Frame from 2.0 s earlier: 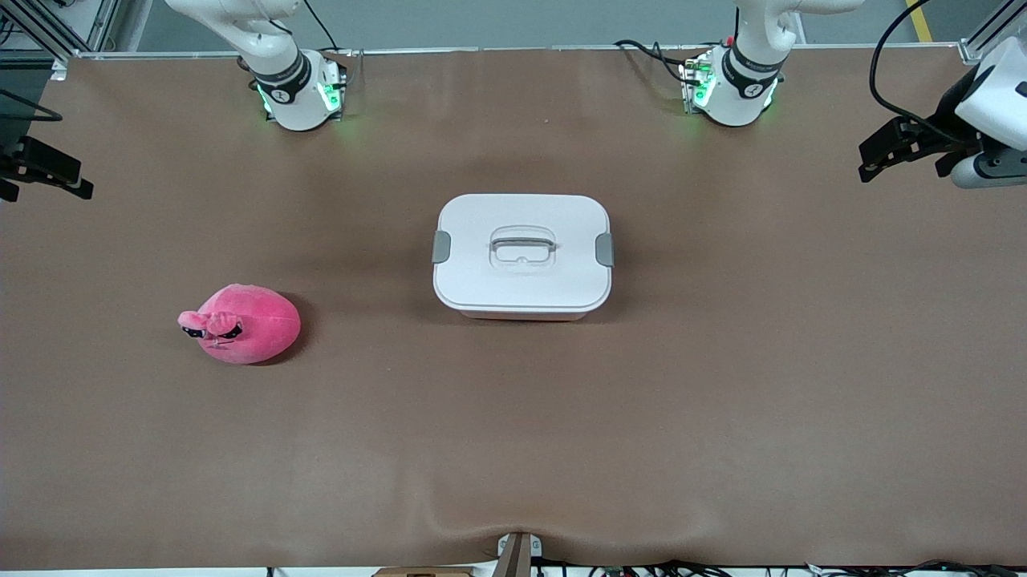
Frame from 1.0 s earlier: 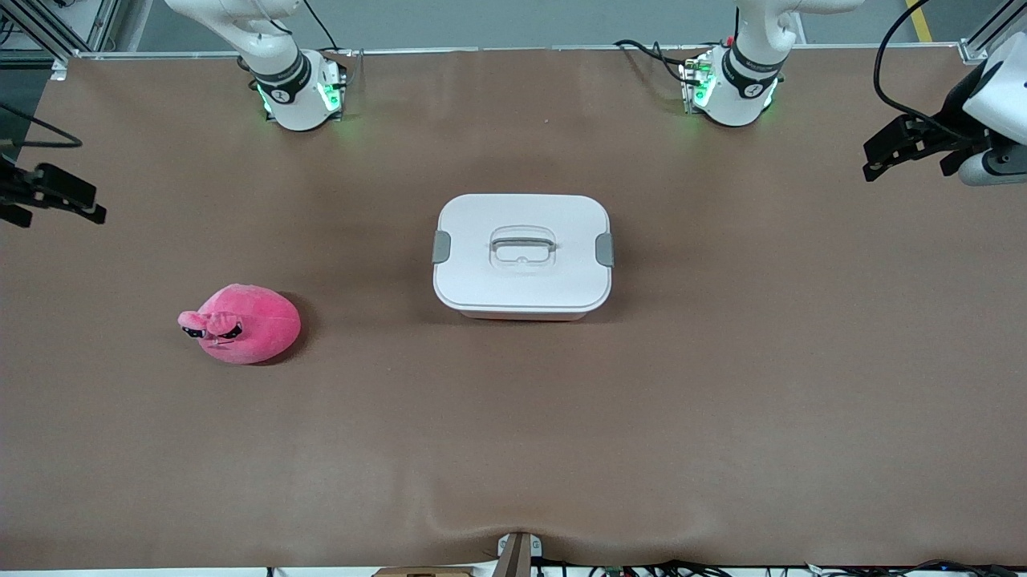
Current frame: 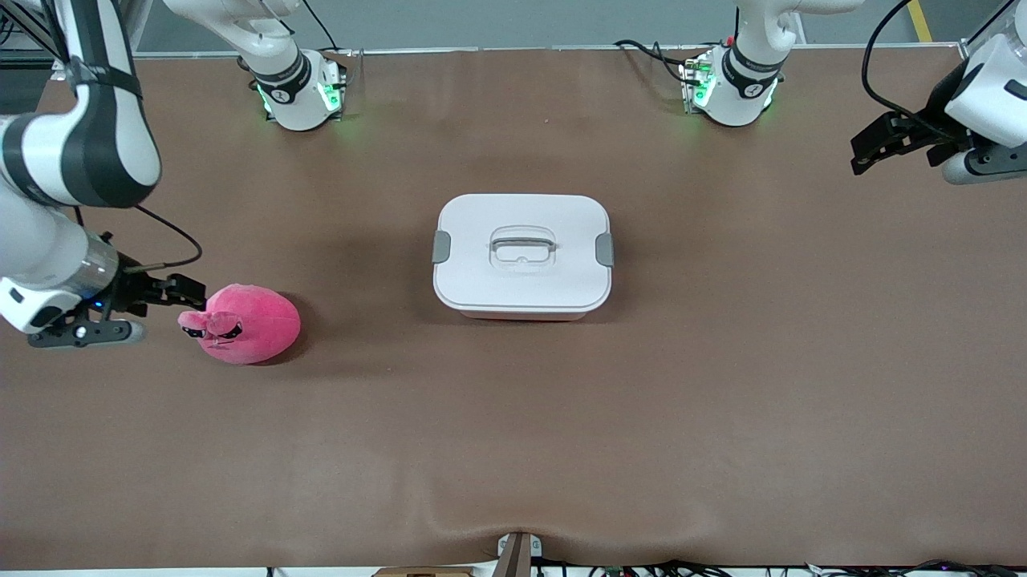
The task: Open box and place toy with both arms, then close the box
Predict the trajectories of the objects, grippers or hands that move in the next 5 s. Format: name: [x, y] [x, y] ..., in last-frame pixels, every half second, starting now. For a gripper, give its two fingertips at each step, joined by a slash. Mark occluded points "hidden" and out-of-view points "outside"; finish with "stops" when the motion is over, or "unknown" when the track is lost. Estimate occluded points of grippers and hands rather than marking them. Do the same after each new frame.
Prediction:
pink plush toy: [242, 324] [242, 324] [242, 324] [242, 324] [244, 324] [248, 326] [239, 321] [219, 307] [217, 294] [226, 283] [285, 262]
white box lid with handle: [523, 253] [523, 253] [523, 253] [523, 253] [523, 253] [523, 253] [523, 253] [523, 253] [528, 252] [536, 251] [567, 251]
robot's left gripper: [855, 169]/[925, 161] [756, 182]/[818, 163] [638, 213]/[684, 179] [576, 236]/[608, 196] [553, 249]/[575, 207] [540, 251]/[550, 216] [531, 256]/[532, 222] [526, 259]/[525, 229] [524, 247]/[523, 244] [535, 241]/[534, 238] [560, 239]/[560, 235]
robot's right gripper: [147, 311]/[202, 306] [173, 325]/[224, 320] [192, 326]/[231, 323] [205, 327]/[227, 325] [216, 324]/[218, 324] [212, 322]/[214, 321] [198, 314]/[200, 313] [169, 292]/[172, 291] [164, 282]/[166, 280] [175, 265]/[177, 263] [250, 228]/[253, 226]

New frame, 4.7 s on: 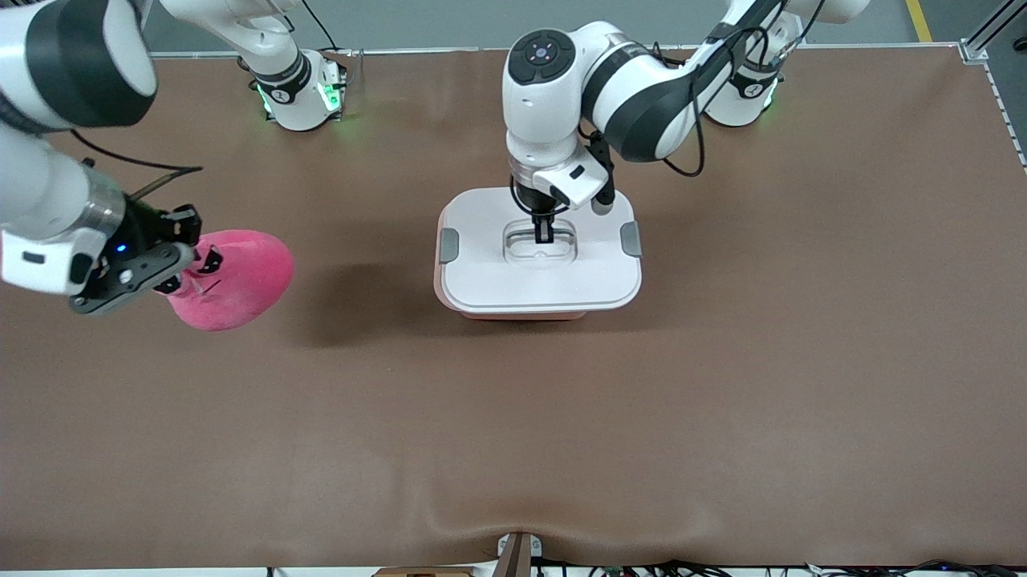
pink plush toy: [229, 279] [313, 254] [397, 229] [444, 228] [467, 242] [476, 252] [482, 253] [511, 257] [539, 261] hidden hidden
white box lid with handle: [539, 250] [581, 251] [623, 253] [654, 255] [680, 254] [706, 246] [703, 240] [683, 234] [659, 228] [577, 238] [536, 240]
robot's left gripper: [543, 238]/[542, 235] [568, 240]/[568, 237] [624, 242]/[625, 239] [665, 250]/[666, 246] [690, 246]/[691, 242] [717, 239]/[718, 235] [721, 236]/[722, 232] [718, 232]/[719, 228] [672, 223]/[673, 219] [575, 234]/[575, 230] [535, 234]/[535, 231]
robot's right gripper: [193, 256]/[196, 254] [281, 215]/[283, 212] [376, 186]/[377, 183] [460, 175]/[460, 172] [471, 202]/[471, 200] [476, 213]/[476, 211] [475, 218]/[474, 210] [466, 240]/[461, 198] [383, 260]/[400, 208] [248, 284]/[293, 238] [132, 266]/[196, 242]

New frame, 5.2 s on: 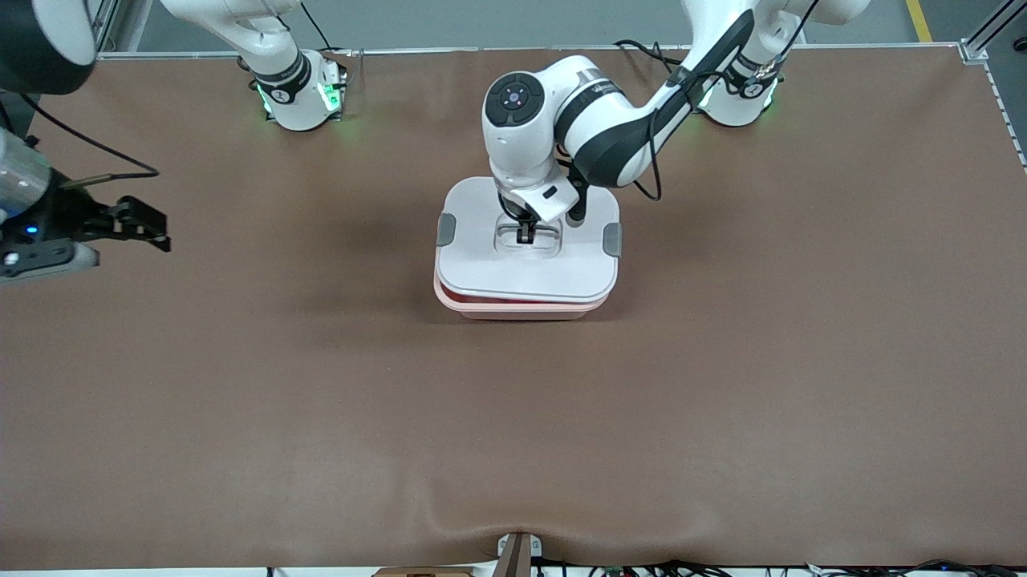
robot's left gripper: [529, 232]/[529, 229] [525, 237]/[525, 233] [524, 241]/[524, 238] [524, 242]/[524, 239] [522, 243]/[522, 240] [524, 246]/[524, 243] [524, 246]/[524, 243] [523, 246]/[523, 243] [534, 263]/[537, 238] [634, 283]/[658, 237] [740, 285]/[782, 247]
robot's right gripper: [101, 259]/[167, 246] [56, 251]/[120, 250] [44, 251]/[107, 249] stops

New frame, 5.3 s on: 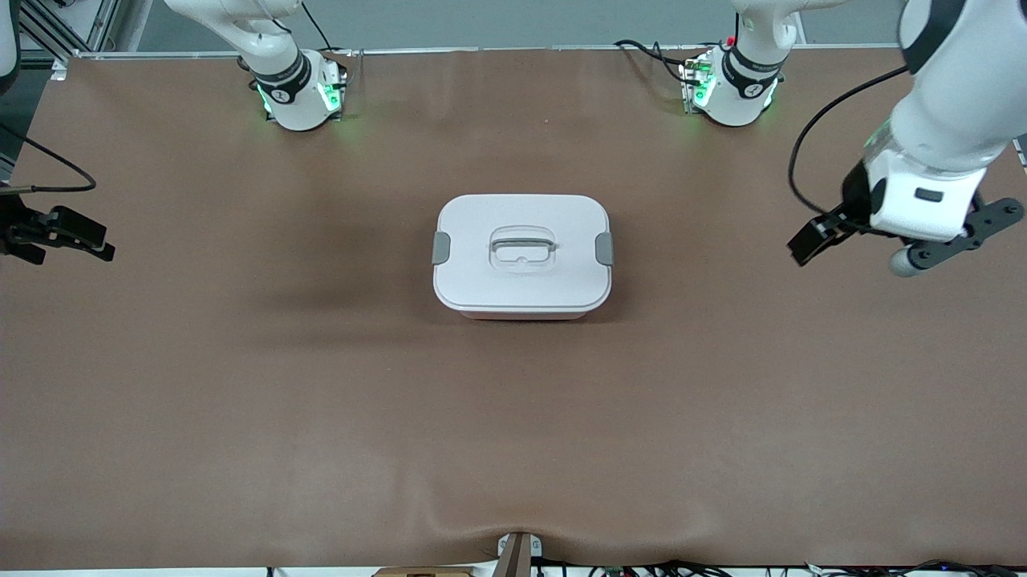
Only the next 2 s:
robot's left gripper: [800, 260]/[855, 231] [886, 206]/[959, 194] [912, 187]/[989, 179] [912, 175]/[986, 169] [862, 174]/[932, 170]

